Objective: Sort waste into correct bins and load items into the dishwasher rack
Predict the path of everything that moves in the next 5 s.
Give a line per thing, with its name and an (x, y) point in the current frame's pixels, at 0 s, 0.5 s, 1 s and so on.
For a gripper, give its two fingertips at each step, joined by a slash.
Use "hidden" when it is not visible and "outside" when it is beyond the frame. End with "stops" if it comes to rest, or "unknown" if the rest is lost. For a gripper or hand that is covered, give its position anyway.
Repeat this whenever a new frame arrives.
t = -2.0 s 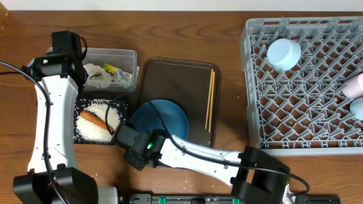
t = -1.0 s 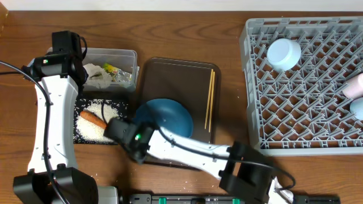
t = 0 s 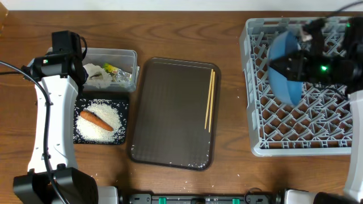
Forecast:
blue bowl: (285, 69) (291, 72) (298, 79) (305, 84) (310, 89) (315, 93) (315, 97) stops
robot's right gripper: (271, 65)/(271, 65) (297, 66)/(297, 66) (297, 74)/(297, 74) (318, 77)/(318, 78) (322, 74)/(326, 90) (332, 72)/(343, 89) (317, 71)/(333, 86) (241, 84)/(269, 88) (199, 81)/(228, 80) (185, 89)/(210, 90) (189, 92)/(209, 95)

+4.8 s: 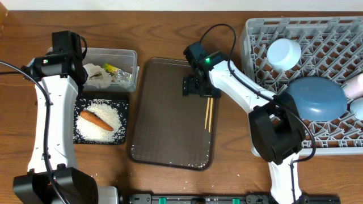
wooden chopstick: (209, 99) (209, 99) (209, 99) (209, 99) (209, 99) (201, 100) (198, 96) (239, 71) (261, 61) hidden hidden
robot's right gripper: (188, 93)/(208, 95) (190, 92)/(210, 95) (191, 93)/(211, 96) (190, 93)/(210, 95) (191, 94)/(212, 97) (196, 95)/(205, 96) (189, 100)/(189, 100) (232, 64)/(232, 64) (260, 59)/(260, 59) (249, 63)/(273, 63) (225, 68)/(247, 69)

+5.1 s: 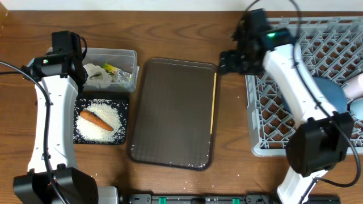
wooden chopstick: (213, 103) (213, 103) (213, 103) (213, 103) (213, 103) (210, 104) (199, 104) (192, 104) (194, 105) (219, 76) (257, 60)
robot's right gripper: (216, 71)/(239, 72) (200, 81)/(224, 83) (193, 87)/(216, 88) (192, 93)/(214, 95) (194, 95)/(216, 97) (191, 98)/(213, 100) (192, 101)/(201, 102) (191, 105)/(199, 105) (194, 106)/(194, 106) (214, 79)/(214, 79) (264, 60)/(264, 60)

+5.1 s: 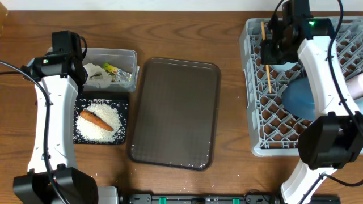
wooden chopstick: (266, 57) (257, 71) (258, 78) stops
robot's right gripper: (265, 60)/(266, 60) (252, 63)/(273, 62) (260, 84)/(276, 86) (263, 119)/(297, 124) (270, 134)/(305, 139) (270, 133)/(305, 139) (263, 133)/(293, 134) (262, 120)/(289, 120) (255, 119)/(284, 113) stops

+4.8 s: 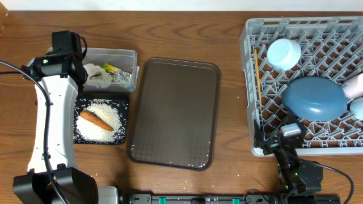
robot's left gripper: (49, 108)/(67, 83) (49, 108)/(67, 83) (49, 108)/(67, 83) (39, 110)/(56, 80) (29, 120)/(47, 84) (30, 146)/(52, 110) (79, 112)/(106, 96) (97, 120)/(124, 114) (101, 117)/(127, 112) stops

